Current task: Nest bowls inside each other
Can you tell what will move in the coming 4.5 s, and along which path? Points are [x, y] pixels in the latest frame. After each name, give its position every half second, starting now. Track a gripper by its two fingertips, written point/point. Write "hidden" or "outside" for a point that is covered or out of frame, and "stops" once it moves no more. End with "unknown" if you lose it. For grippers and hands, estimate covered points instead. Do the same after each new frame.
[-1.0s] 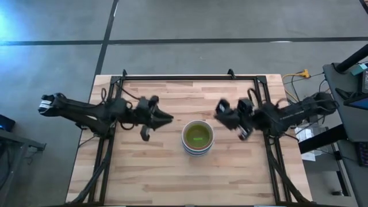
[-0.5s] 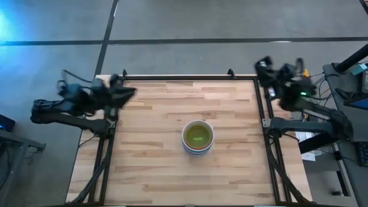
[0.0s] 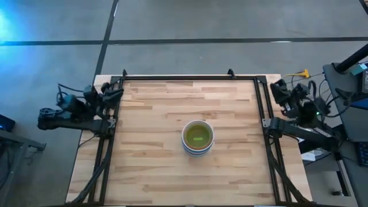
robot's left gripper: [130, 91]/[130, 93] [132, 99]/[132, 100] [141, 107]/[141, 108] [147, 121]/[147, 122] [148, 123]/[148, 124] stops
robot's right gripper: [270, 83]/[270, 83] [259, 92]/[259, 92] [235, 109]/[235, 109] [232, 114]/[232, 114] stops

